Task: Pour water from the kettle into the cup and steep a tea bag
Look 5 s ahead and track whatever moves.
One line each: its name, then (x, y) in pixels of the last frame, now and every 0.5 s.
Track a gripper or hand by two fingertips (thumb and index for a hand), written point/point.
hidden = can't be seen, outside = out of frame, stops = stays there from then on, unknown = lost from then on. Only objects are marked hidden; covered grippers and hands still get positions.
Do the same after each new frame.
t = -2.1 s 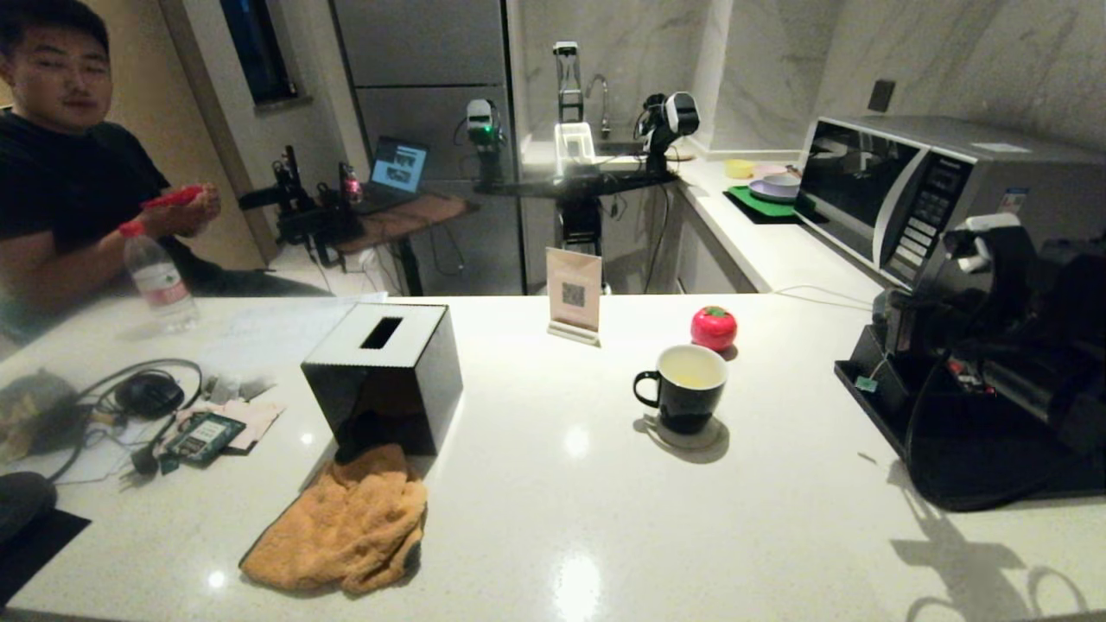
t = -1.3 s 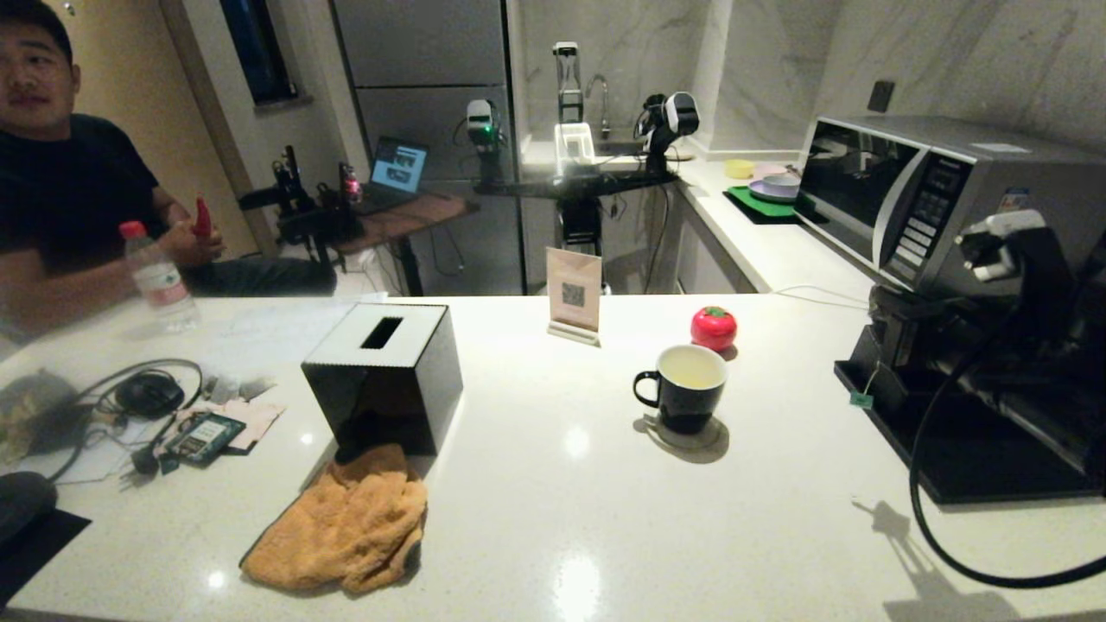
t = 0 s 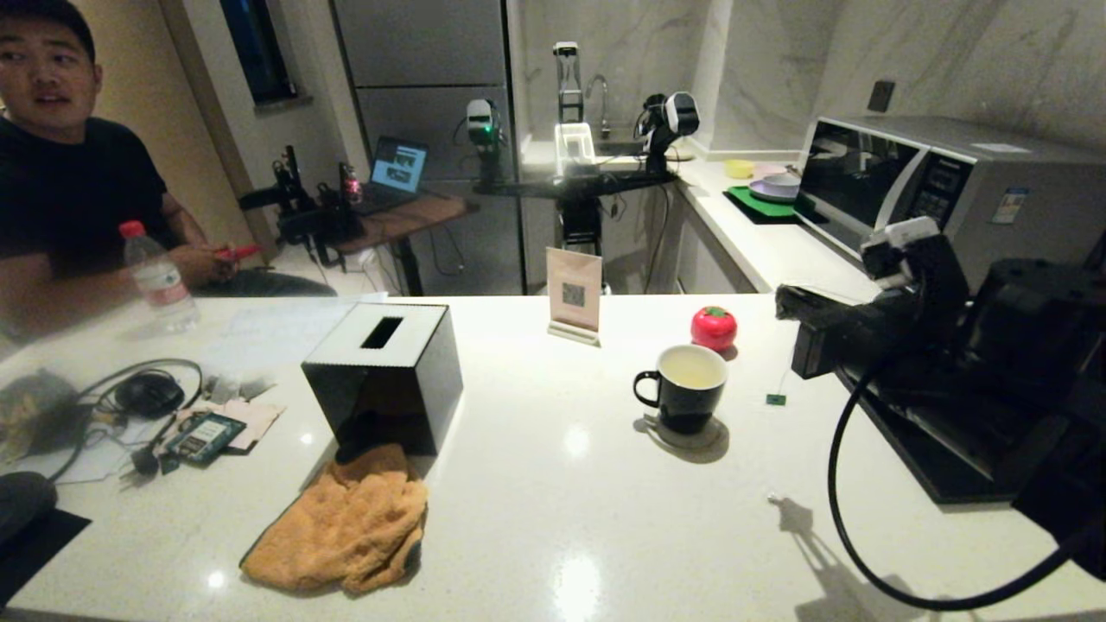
tea bag with green tag: (785, 306) (780, 305) (770, 291) (753, 270) (743, 264) (741, 252) (737, 242) (725, 242) (721, 233) (720, 222) (717, 212)
hand on the left: (216, 247)/(232, 259) (208, 238)/(225, 249) (201, 229)/(221, 241) (197, 227)/(216, 238) (190, 220)/(207, 229) (185, 218)/(200, 227) (184, 219)/(199, 229) stops
hand on the right: (218, 245)/(233, 259) (219, 237)/(236, 249) (208, 226)/(223, 241) (204, 225)/(220, 240) (197, 220)/(211, 235) (189, 216)/(202, 232) stops
robot's left gripper: outside outside outside outside outside outside outside outside outside (108, 571)/(111, 572) (269, 448)/(270, 449)
robot's right gripper: (789, 292)/(791, 292) (784, 292)/(786, 291) (779, 271)/(781, 270) (756, 257)/(758, 257) (746, 250)/(748, 249) (747, 236)/(749, 236) (742, 226)/(744, 225) (728, 228)/(730, 227) (717, 226)/(719, 225) (724, 210)/(726, 209) (722, 195)/(725, 194)

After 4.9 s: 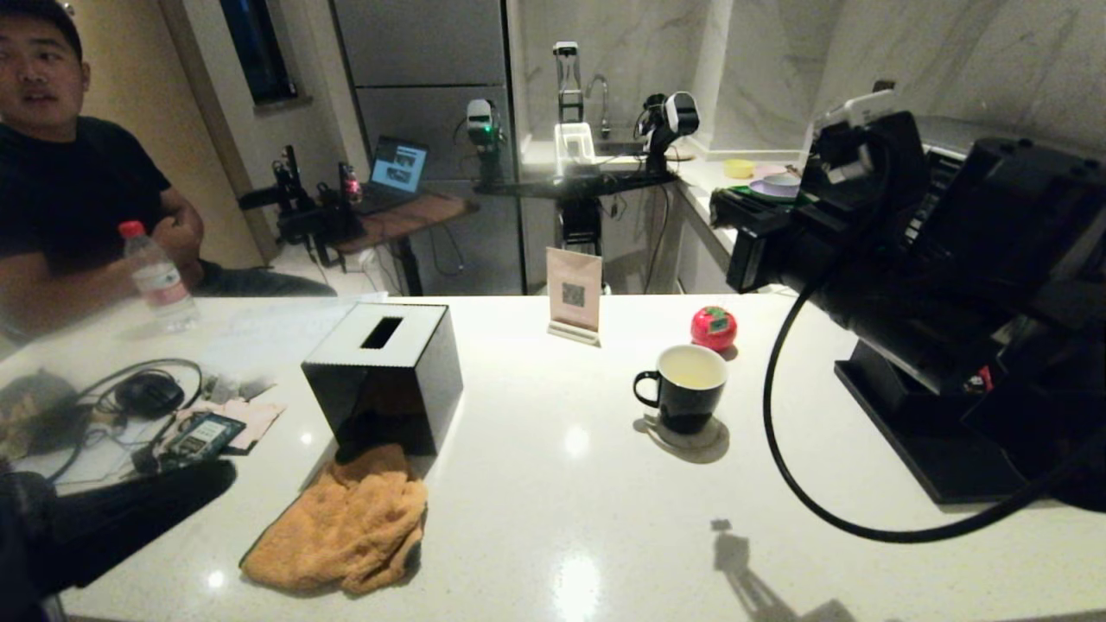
tea bag with green tag: (719, 213) (708, 207) (697, 202) (689, 199) (679, 204) (659, 214) (648, 220) (646, 221) stops
red chili pepper: hidden hidden hidden hidden (122, 259) (128, 282) (127, 278) (126, 270) hidden hidden hidden
hand on the left: (176, 218)/(194, 230) (174, 218)/(192, 229) (172, 218)/(190, 229) (151, 209)/(166, 223) (119, 213)/(130, 231) (125, 235)/(136, 252) (123, 231)/(138, 243) (125, 230)/(142, 235) (126, 238)/(143, 240) (118, 225)/(129, 239) (109, 223)/(124, 233)
hand on the right: (183, 216)/(195, 235) (182, 216)/(194, 235) (181, 216)/(193, 235) (181, 236)/(193, 255) (183, 271)/(195, 290) stops
robot's left gripper: (240, 468)/(242, 470) (472, 353)/(474, 355) (611, 324)/(613, 325) (638, 355)/(663, 371) (628, 341)/(691, 382) (623, 336)/(700, 386) (624, 318)/(708, 369) (626, 320)/(711, 372) (626, 320)/(712, 373) (638, 329)/(697, 365) (664, 341)/(666, 343)
robot's right gripper: (723, 197)/(725, 196) (714, 189)/(717, 189) (697, 181)/(699, 181) (693, 181)/(696, 180) (685, 183)/(687, 182) (661, 195)/(663, 194) (649, 204)/(651, 203) stops

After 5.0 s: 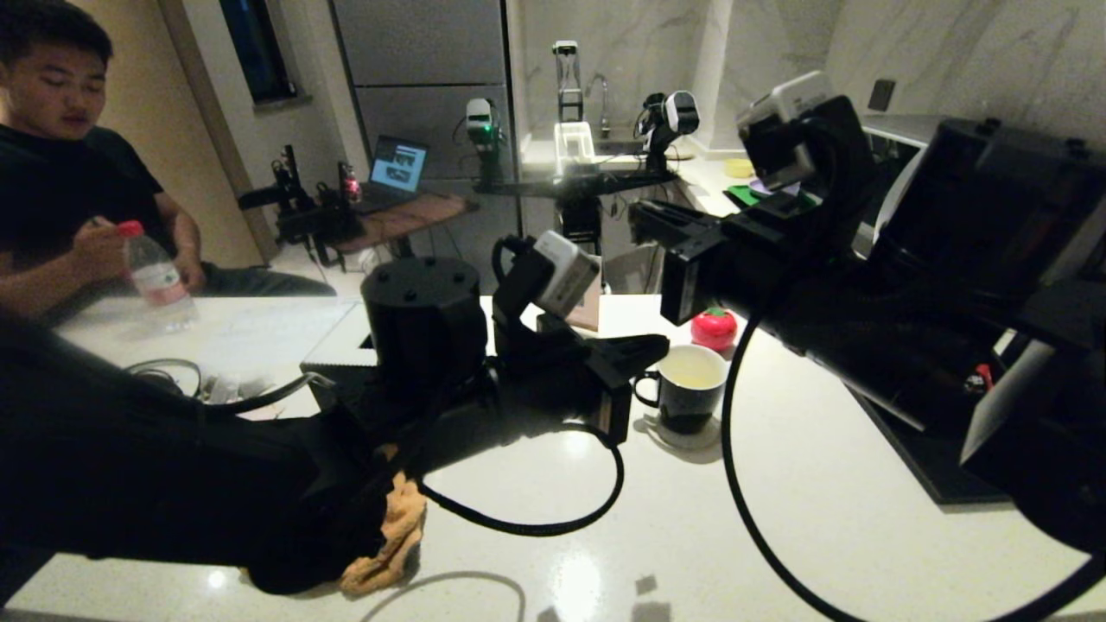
tea bag with green tag: (639, 225) (639, 223) (639, 222) (638, 222) (634, 219) (620, 210) (609, 213) (600, 221) (597, 229) (610, 247) (631, 278)
hand on the left: (109, 223)/(124, 233) (149, 197)/(166, 209) (161, 195)/(178, 207) (171, 195)/(187, 206) (181, 196)/(197, 207) (193, 197)/(209, 212) (197, 202)/(213, 216) (197, 210)/(214, 219) (185, 209)/(201, 221) (179, 208)/(195, 220) (159, 224)/(174, 235)
hand on the right: (183, 270)/(194, 289) (170, 227)/(181, 250) (175, 229)/(187, 249) (181, 233)/(195, 252) (188, 232)/(203, 249) (197, 216)/(211, 228) (202, 211)/(216, 222) (205, 211)/(218, 224) (195, 215)/(206, 229) (189, 215)/(201, 228) (179, 224)/(191, 238)
robot's left gripper: (664, 341)/(666, 343) (663, 342)/(665, 343) (661, 343)/(663, 344) (637, 329)/(683, 356) (601, 297)/(667, 332) (602, 303)/(675, 343) (607, 299)/(684, 341) (613, 302)/(677, 337) (643, 319)/(645, 321) stops
robot's right gripper: (642, 207)/(645, 206) (643, 205)/(645, 204) (642, 202)/(645, 200) (642, 204)/(644, 203) (638, 204)/(640, 203) (623, 192)/(626, 191) (609, 194)/(612, 193) (602, 203)/(604, 202) (599, 211)/(602, 210) (608, 224)/(611, 223) (644, 280)/(646, 278)

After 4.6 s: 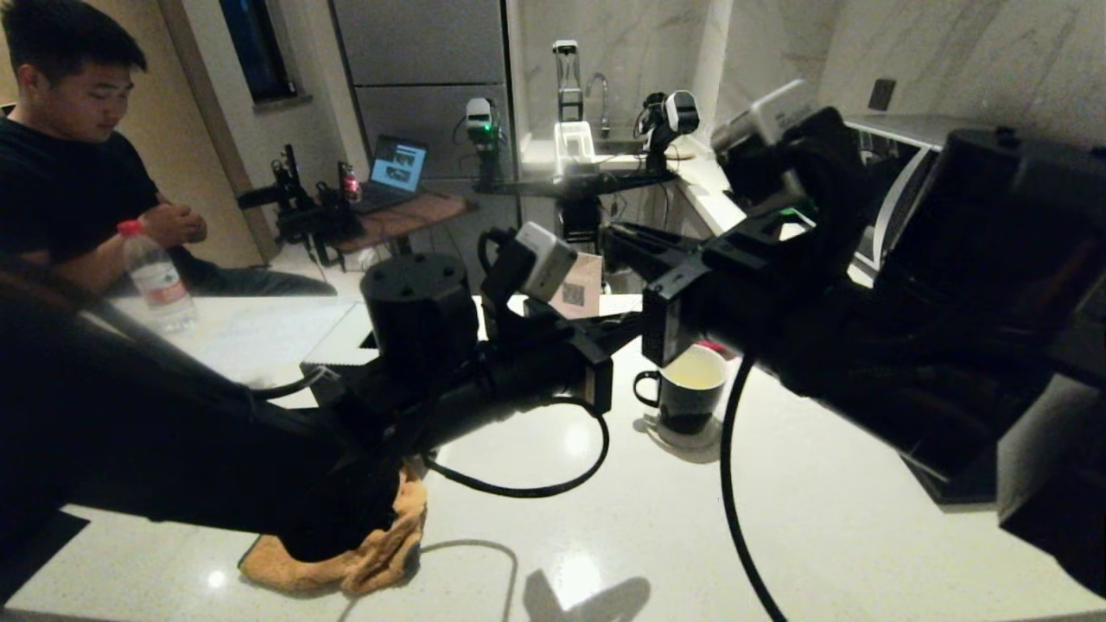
tea bag with green tag: (613, 251) (636, 285) (655, 316) (655, 321) (653, 348) (642, 428) (627, 459) (633, 451) (632, 442) (643, 472) (650, 476)
hand on the left: (178, 207)/(194, 219) (154, 228)/(170, 239) (135, 247)/(151, 257) (145, 257)/(162, 266) (147, 251)/(165, 258) (143, 232)/(161, 237) (142, 228)/(160, 234) (145, 230)/(165, 241) (165, 254)/(187, 267) (186, 271)/(212, 287) (193, 279)/(224, 296)
hand on the right: (188, 214)/(200, 228) (176, 226)/(188, 241) (167, 239)/(179, 254) (174, 245)/(190, 261) (172, 233)/(184, 249) (153, 227)/(147, 241) (144, 217)/(135, 231) (130, 211)/(118, 223) (175, 261)/(192, 281) (210, 278)/(230, 295) (234, 283)/(252, 299)
robot's left gripper: (643, 317)/(645, 318) (651, 319)/(654, 320) (666, 332)/(668, 333) (664, 337)/(666, 338) (662, 337)/(665, 339) (662, 337)/(665, 339) (660, 332)/(662, 333) (660, 325)/(662, 326) (674, 328)/(676, 329) stops
robot's right gripper: (613, 231)/(616, 230) (650, 289)/(652, 287) (657, 296)/(660, 294) (657, 302)/(659, 300) (653, 307)/(663, 301) (629, 306)/(696, 266) (678, 274)/(780, 240) (793, 262)/(866, 244) (975, 261)/(978, 260) (1096, 295)/(1099, 295) outside

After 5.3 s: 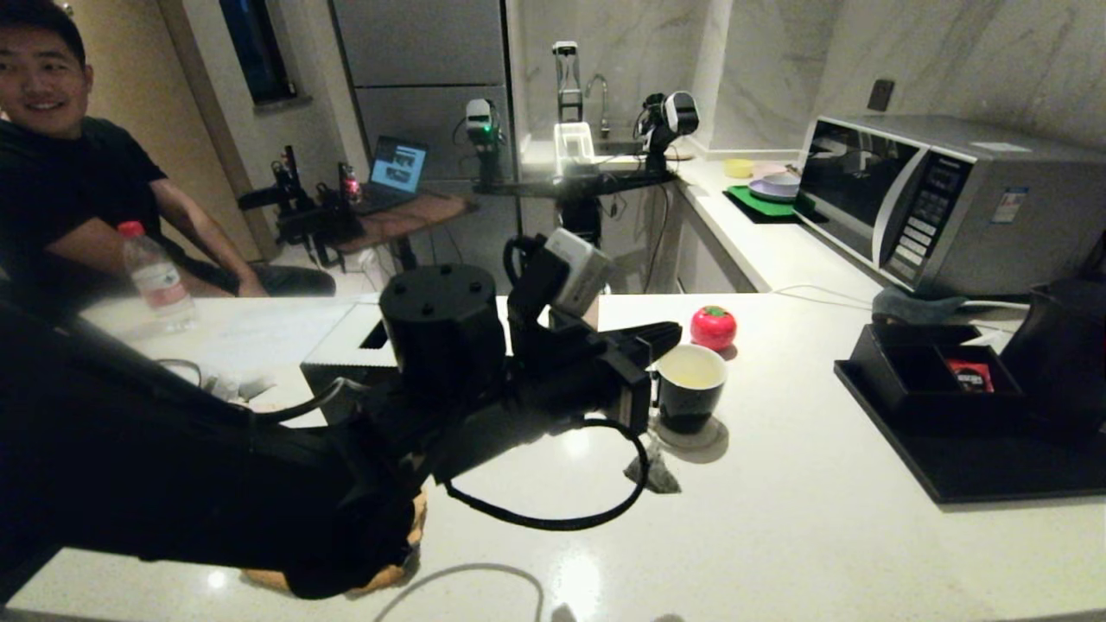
tea bag with green tag: (652, 470) (647, 435) (653, 434) (649, 423) (660, 441) (659, 403) (669, 388) (677, 377) (677, 362) stops
hand on the left: (195, 282)/(225, 299) (195, 281)/(224, 298) (186, 275)/(215, 292) (162, 258)/(185, 272) (161, 283)/(183, 302) (166, 278)/(187, 296) (164, 269)/(184, 287) (152, 287)/(166, 308) outside outside outside
hand on the right: (237, 283)/(254, 299) (234, 283)/(251, 299) (218, 279)/(238, 296) (142, 237)/(132, 255) (26, 97)/(2, 107) (34, 103)/(8, 112) (55, 100)/(23, 110) (119, 130)/(92, 137) (269, 178)/(285, 186) (280, 190)/(297, 196) (290, 203)/(308, 206)
robot's left gripper: (676, 328)/(678, 330) (676, 328)/(679, 330) (680, 329)/(683, 330) (687, 315)/(689, 317) (693, 308)/(695, 309) (700, 279)/(702, 280) (711, 274)/(713, 275) (710, 249)/(713, 250) (689, 240)/(691, 241) (689, 226)/(691, 227) (690, 245)/(692, 246)

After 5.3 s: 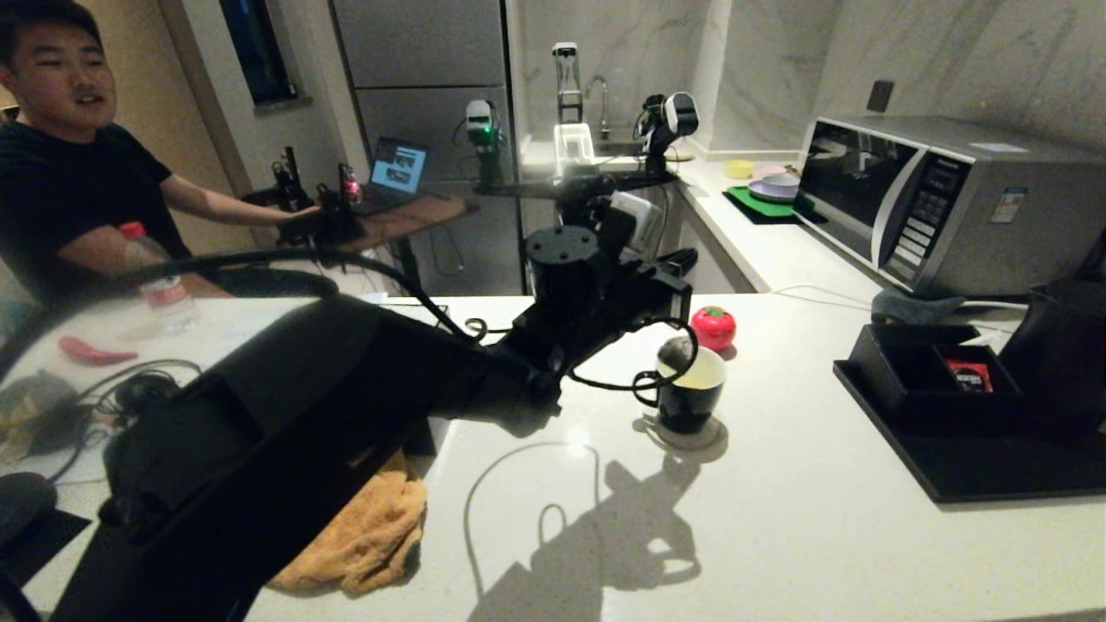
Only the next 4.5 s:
tea bag with green tag: (676, 356) (681, 371) stops
robot's left gripper: (690, 252)/(692, 253) (705, 279)/(707, 280) (711, 289)/(713, 290) (709, 298)/(711, 299) (709, 307)/(711, 308) (707, 322)/(709, 323) (708, 318)/(709, 319) (710, 291)/(711, 292) (710, 274)/(712, 275) (709, 297)/(711, 298)

